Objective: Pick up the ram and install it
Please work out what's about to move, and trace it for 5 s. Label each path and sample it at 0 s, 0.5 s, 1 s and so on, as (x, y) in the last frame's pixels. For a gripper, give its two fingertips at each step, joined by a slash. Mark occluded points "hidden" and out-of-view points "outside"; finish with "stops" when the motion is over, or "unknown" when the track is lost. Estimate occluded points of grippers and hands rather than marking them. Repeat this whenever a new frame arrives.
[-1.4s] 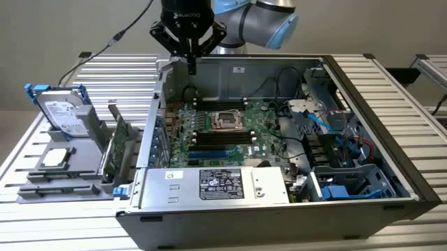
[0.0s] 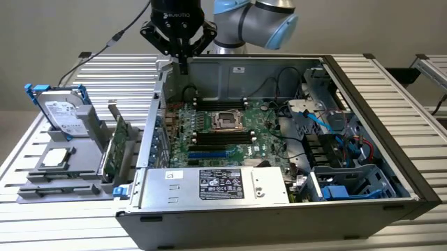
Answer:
gripper: (184, 72)/(184, 72) (172, 72)/(172, 72) (160, 73)/(160, 73) (149, 75)/(149, 75) (139, 76)/(139, 76) (128, 77)/(128, 77) (118, 79)/(117, 79) (107, 82)/(107, 82) (99, 85)/(99, 85) (92, 88)/(92, 88) (86, 91)/(86, 91)

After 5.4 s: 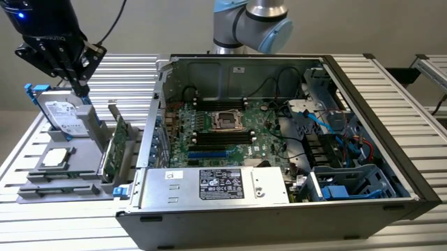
gripper: (83, 95)/(83, 95) (80, 97)/(80, 97) (78, 99)/(78, 99) (78, 100)/(77, 100) (77, 101)/(76, 100) (75, 102)/(75, 102) (70, 107)/(70, 107) (66, 112)/(65, 112) (63, 118)/(62, 118) (58, 122)/(58, 122) (54, 126)/(54, 126)

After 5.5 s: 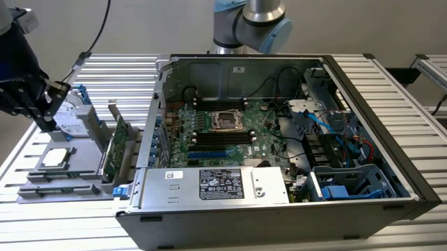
gripper: (49, 130)/(49, 130) (45, 133)/(44, 133) (40, 134)/(40, 134) stops

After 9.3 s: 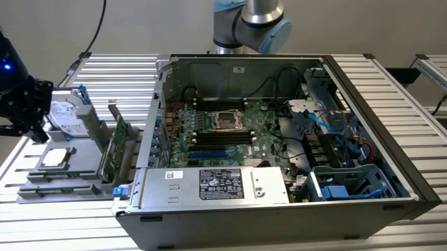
gripper: (41, 142)/(41, 142) (41, 142)/(41, 142) (41, 142)/(41, 143) (42, 143)/(41, 143) (42, 143)/(42, 143) (42, 143)/(42, 143) (43, 140)/(40, 146) (44, 141)/(38, 150) (43, 145)/(37, 153) (42, 149)/(37, 158) (42, 156)/(36, 165)

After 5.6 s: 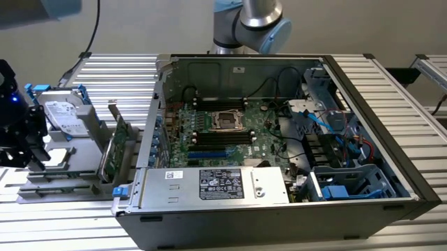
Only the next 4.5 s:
gripper: (44, 162)/(38, 171) (47, 165)/(41, 175) (52, 169)/(47, 179) (58, 174)/(54, 184) (63, 178)/(59, 187) (65, 180)/(60, 190) (63, 183)/(58, 192) (63, 185)/(59, 194) stops

